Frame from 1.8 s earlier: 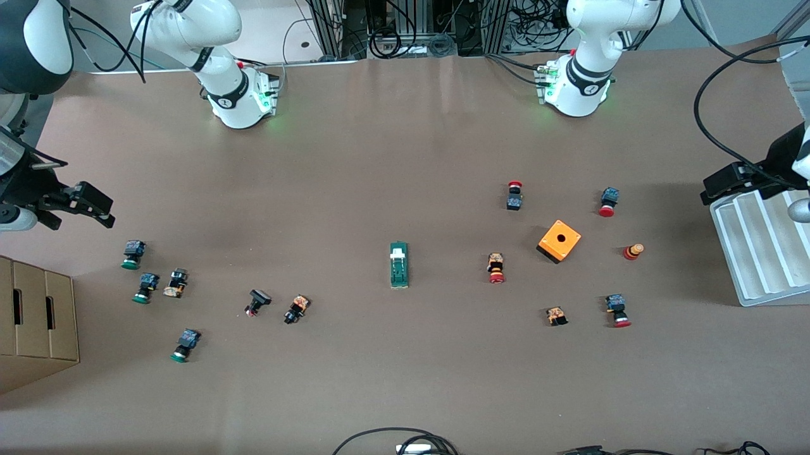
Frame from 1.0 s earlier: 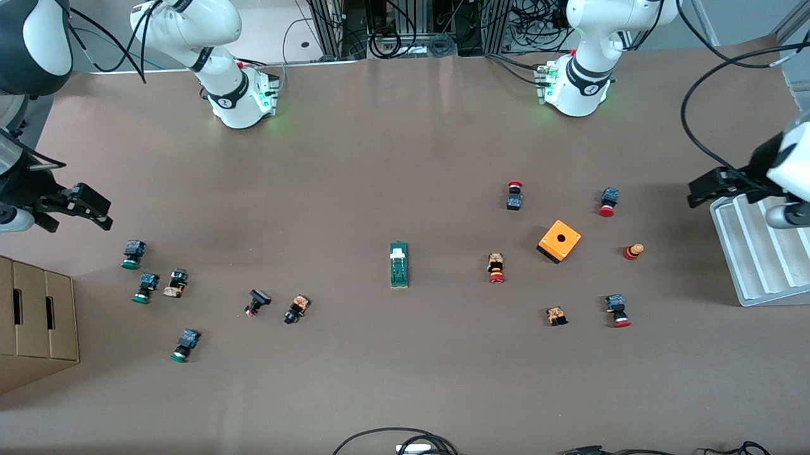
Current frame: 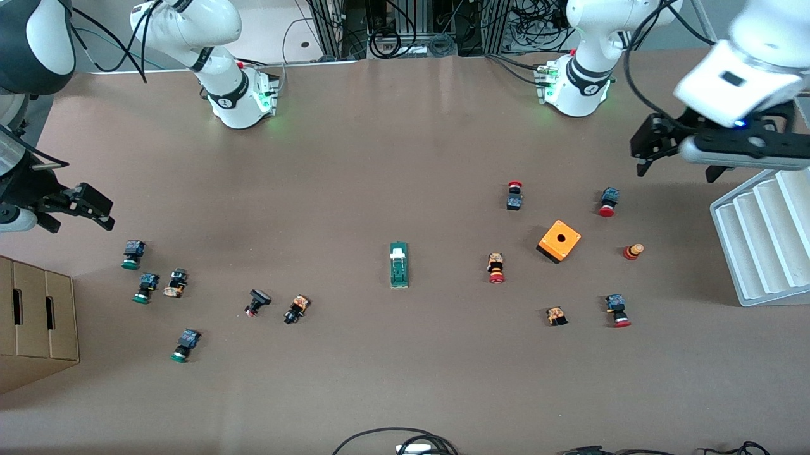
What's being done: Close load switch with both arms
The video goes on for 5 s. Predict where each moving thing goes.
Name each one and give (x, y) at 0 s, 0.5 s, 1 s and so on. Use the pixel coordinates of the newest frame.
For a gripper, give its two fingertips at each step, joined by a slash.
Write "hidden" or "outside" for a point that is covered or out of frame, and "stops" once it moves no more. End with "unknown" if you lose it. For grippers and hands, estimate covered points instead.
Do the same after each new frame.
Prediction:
robot's left gripper: (642, 172)/(706, 177) (574, 166)/(638, 168) (515, 156)/(572, 148) (447, 138)/(492, 122) (402, 151)/(442, 134) (384, 188)/(419, 173) (377, 218)/(410, 208) (372, 230)/(405, 225) (378, 240)/(410, 235) (388, 252)/(419, 248) (383, 258)/(415, 255)
robot's right gripper: (61, 229)/(111, 227) (60, 231)/(109, 229) (59, 236)/(109, 233) (58, 236)/(108, 233) (58, 236)/(108, 233) (82, 246)/(129, 243) (141, 246)/(185, 239) (204, 261)/(243, 263) (282, 247)/(311, 267) (345, 251)/(360, 281) (369, 251)/(378, 280)

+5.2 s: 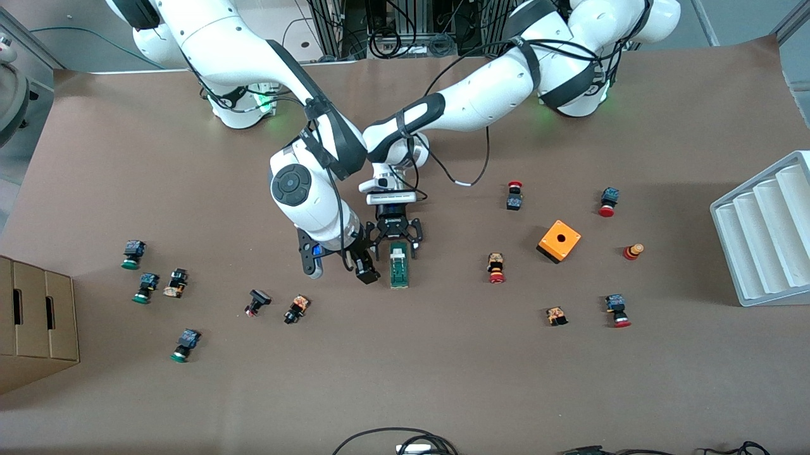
robot's right gripper: (370, 249)/(377, 277) (371, 249)/(377, 276) (371, 250)/(377, 277) (380, 248)/(386, 275) (388, 246)/(394, 270) (392, 244)/(397, 267) (397, 245)/(401, 265) stops

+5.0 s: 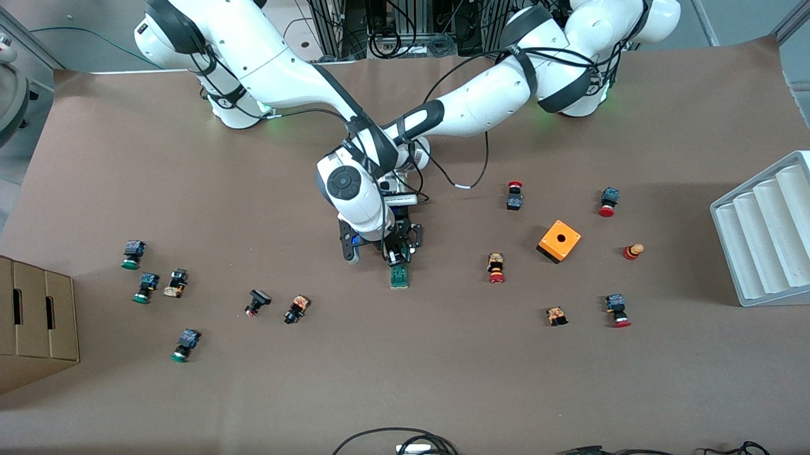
robot's right gripper: (401, 250)/(404, 263) (401, 250)/(404, 263) (401, 250)/(404, 263) (403, 257)/(405, 269) (402, 264)/(404, 273) (403, 266)/(403, 272) (404, 268)/(404, 274) (403, 271)/(404, 277) (401, 282)/(401, 289) stops

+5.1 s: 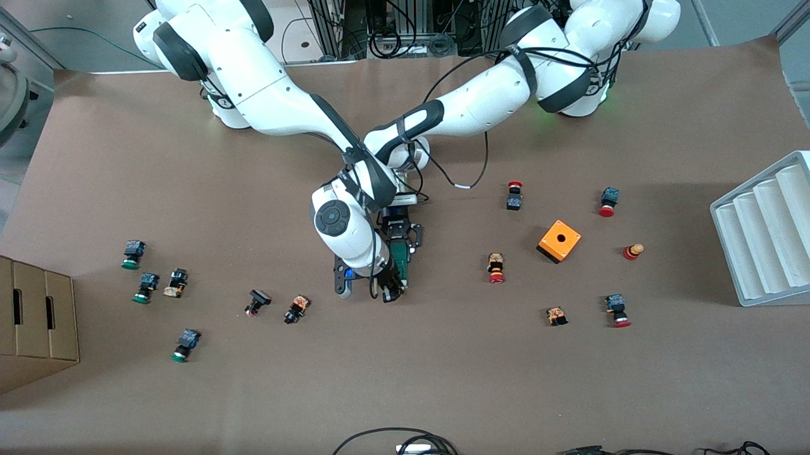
robot's left gripper: (391, 265)/(409, 263) (391, 265)/(409, 263) (387, 263)/(410, 261) (381, 259)/(413, 256) (385, 256)/(417, 250) (380, 246)/(412, 238) (370, 232)/(404, 224) (368, 208)/(404, 200) (375, 187)/(414, 179) (400, 168)/(447, 160) (414, 165)/(465, 159)
robot's right gripper: (400, 287)/(401, 294) (396, 287)/(397, 300) (352, 280)/(358, 316) (260, 259)/(277, 291) (138, 222)/(173, 233) (25, 211)/(72, 208) (25, 203)/(74, 199) (34, 200)/(82, 196) (46, 203)/(95, 196) stops

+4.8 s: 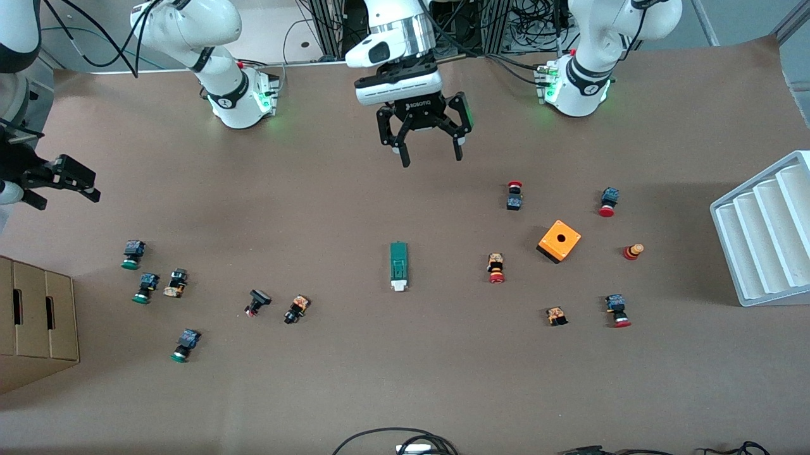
robot's left gripper: (409, 167)/(458, 160) (429, 163)/(484, 159) (473, 161)/(535, 154) (543, 183)/(607, 176) (620, 207)/(679, 197) (685, 225)/(739, 212) (701, 232)/(748, 217) (712, 232)/(755, 218) (704, 232)/(746, 217) (703, 208)/(751, 197) (687, 202)/(742, 195)

